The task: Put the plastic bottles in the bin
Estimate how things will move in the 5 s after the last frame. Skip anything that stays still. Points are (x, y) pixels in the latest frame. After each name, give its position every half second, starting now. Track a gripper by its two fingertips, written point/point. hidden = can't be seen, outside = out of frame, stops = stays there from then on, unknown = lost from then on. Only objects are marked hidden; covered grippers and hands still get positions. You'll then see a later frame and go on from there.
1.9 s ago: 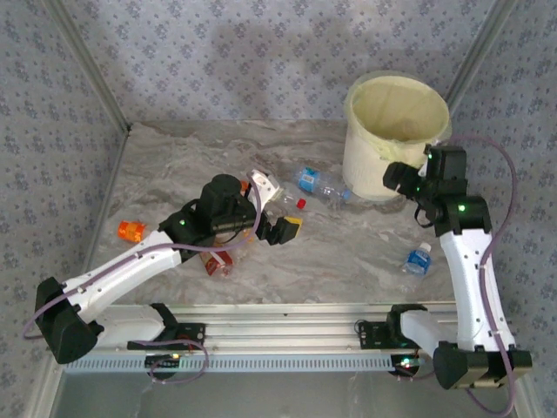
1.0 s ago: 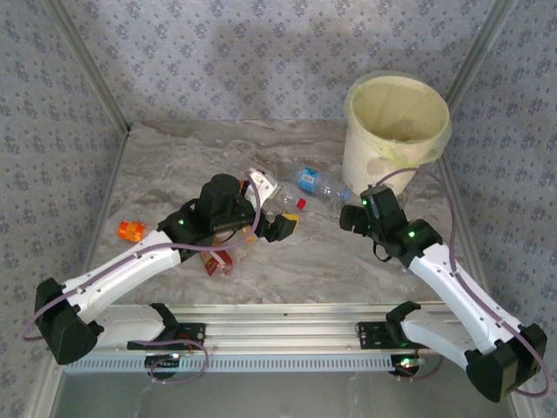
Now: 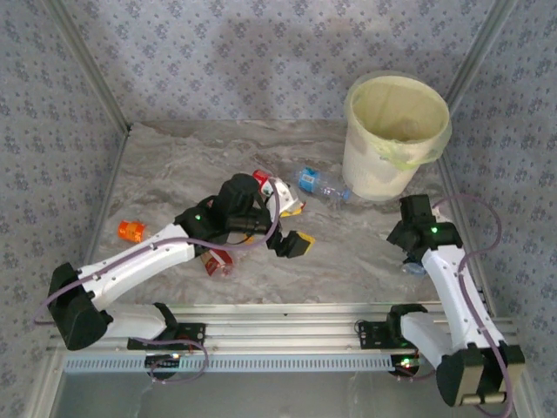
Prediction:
small clear bottle with blue label and white cap: (413, 270) (413, 270) (409, 267) (404, 262) (405, 259) (406, 255) (409, 238) (396, 207) (385, 164) (383, 125) (398, 101)
robot's left gripper: (300, 212)/(313, 240) (301, 216)/(314, 245) (299, 217)/(313, 245) (298, 216)/(312, 244) (298, 216)/(312, 244) (298, 216)/(312, 244) (287, 204)/(304, 233) (274, 193)/(294, 218) stops
robot's right gripper: (403, 239)/(433, 259) (402, 252)/(428, 274) (397, 250)/(418, 270) (398, 247)/(417, 267) (402, 245)/(419, 264) (403, 243)/(418, 258) (402, 216)/(420, 228) (391, 197)/(413, 205) (379, 153)/(404, 156) (380, 113)/(405, 115) (393, 89)/(416, 92)

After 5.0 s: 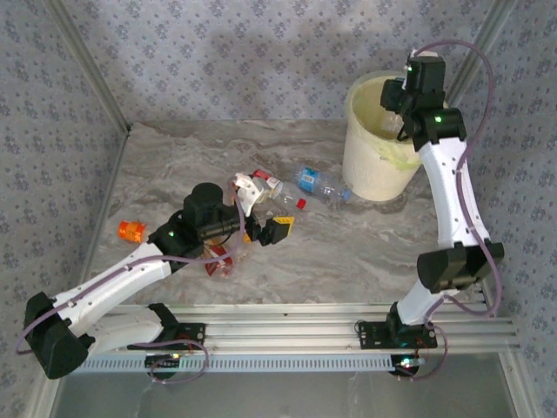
small clear bottle with blue label and white cap: (398, 101) (393, 109) (388, 128) hidden hidden (383, 135) stops
robot's left gripper: (273, 192)/(293, 218) (275, 195)/(294, 221) (275, 195)/(294, 221) (274, 195)/(293, 222) (267, 190)/(289, 216) stops
robot's right gripper: (393, 89)/(416, 93) (376, 103)/(395, 108) (369, 108)/(395, 115) (371, 113)/(402, 117) (333, 162)/(364, 154) (305, 181)/(331, 169) (302, 175)/(328, 164) (304, 186)/(327, 176) (304, 189)/(326, 180) (305, 189)/(324, 180) (303, 186)/(321, 177)

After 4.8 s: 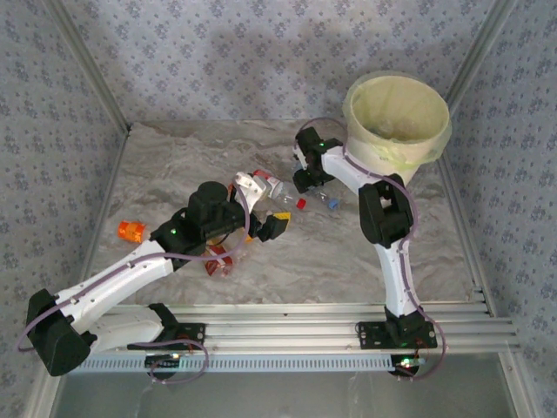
clear bottle with blue label and blue cap: (312, 185) (322, 155) (331, 125) (353, 105) (394, 101) (419, 102) (418, 113) (415, 126) (414, 132) stops
robot's left gripper: (265, 189)/(288, 214) (265, 189)/(288, 214) (266, 190)/(289, 215) (267, 189)/(289, 215) (267, 189)/(289, 214) (267, 189)/(289, 214) (267, 189)/(289, 214) (267, 189)/(289, 215) (267, 189)/(289, 215) (246, 180)/(273, 205) (237, 184)/(265, 208)
robot's right gripper: (304, 187)/(321, 179) (303, 164)/(322, 156) (308, 131)/(331, 124) (353, 90)/(379, 90) (402, 80)/(427, 87) (409, 97)/(432, 106) (402, 108)/(427, 119) (400, 106)/(426, 120) (397, 99)/(427, 111) (334, 137)/(366, 134) (292, 186)/(317, 173)

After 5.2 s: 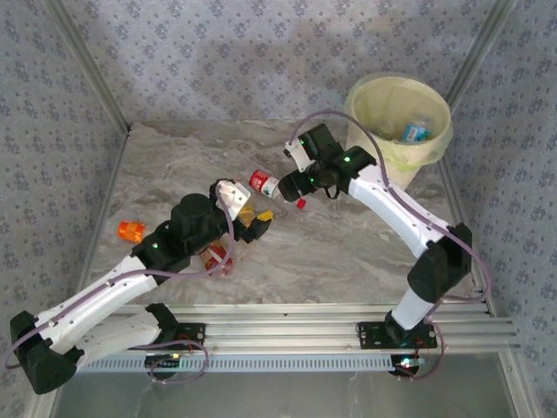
clear bottle with red label and red cap: (273, 188) (273, 188) (273, 188) (273, 188) (271, 185) (271, 178) (271, 171) (313, 138) (355, 105) (391, 80) (396, 78)
robot's right gripper: (286, 189)/(309, 176) (276, 193)/(296, 180) (268, 192)/(287, 179) (267, 198)/(287, 185) (264, 196)/(282, 184) (266, 196)/(280, 186) (265, 177)/(281, 168) (282, 148)/(302, 139) (338, 107)/(362, 104) (379, 76)/(404, 80) (386, 74)/(411, 80)

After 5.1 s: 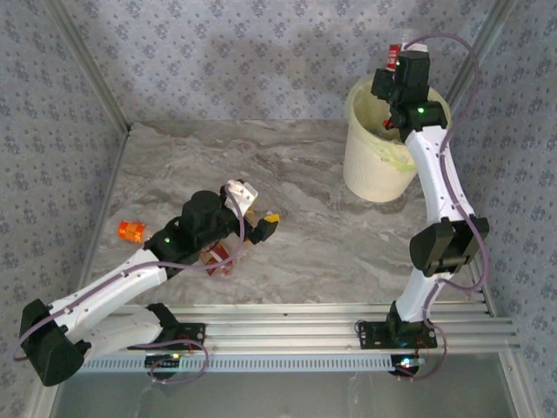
clear bottle with red label and red cap: (396, 78) (396, 100) (396, 107) stops
orange-label bottle with yellow cap: (243, 210) (243, 210) (243, 210) (243, 210) (243, 210) (243, 210) (243, 210) (243, 210) (245, 207) (248, 204) (250, 201)
robot's left gripper: (251, 191)/(276, 215) (253, 192)/(277, 216) (253, 193)/(277, 217) (254, 196)/(279, 219) (235, 197)/(267, 204) (215, 205)/(246, 200) (225, 200)/(251, 195) (229, 201)/(249, 198) (230, 199)/(248, 195) (232, 202)/(248, 198) (241, 195)/(255, 190)
robot's right gripper: (385, 76)/(411, 81) (380, 94)/(406, 98) (379, 101)/(406, 105) (384, 123)/(416, 129) (346, 190)/(375, 192) (314, 232)/(338, 231) (303, 241)/(327, 239) (297, 245)/(321, 242) (294, 244)/(319, 241) (294, 244)/(320, 241) (289, 233)/(313, 233)

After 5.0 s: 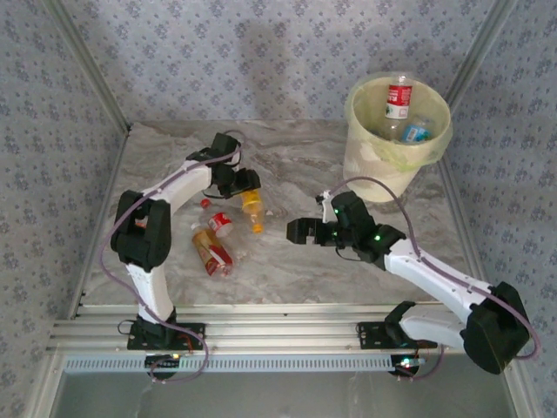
clear bottle with red label and red cap: (397, 109) (397, 109) (397, 109) (397, 109) (397, 109) (397, 109) (397, 109) (397, 109) (397, 109) (397, 109) (380, 114)
orange-label bottle with yellow cap: (251, 200) (266, 202) (277, 203) (282, 203) (297, 202) (337, 188) (372, 155) (403, 115) (433, 110) (432, 111) (401, 123)
robot's left gripper: (242, 193)/(257, 187) (259, 195)/(274, 188) (267, 194)/(282, 187) (272, 195)/(287, 188) (274, 189)/(298, 176) (276, 167)/(298, 165) (266, 165)/(285, 174) (267, 165)/(287, 177) stops
robot's right gripper: (287, 230)/(311, 232) (270, 221)/(293, 224) (268, 217)/(289, 220) (272, 216)/(287, 218) (287, 214)/(302, 217) (326, 210)/(342, 212) (360, 166)/(379, 169) (387, 129)/(403, 138) (416, 115)/(426, 131) (421, 106)/(426, 128) (421, 102)/(426, 127)

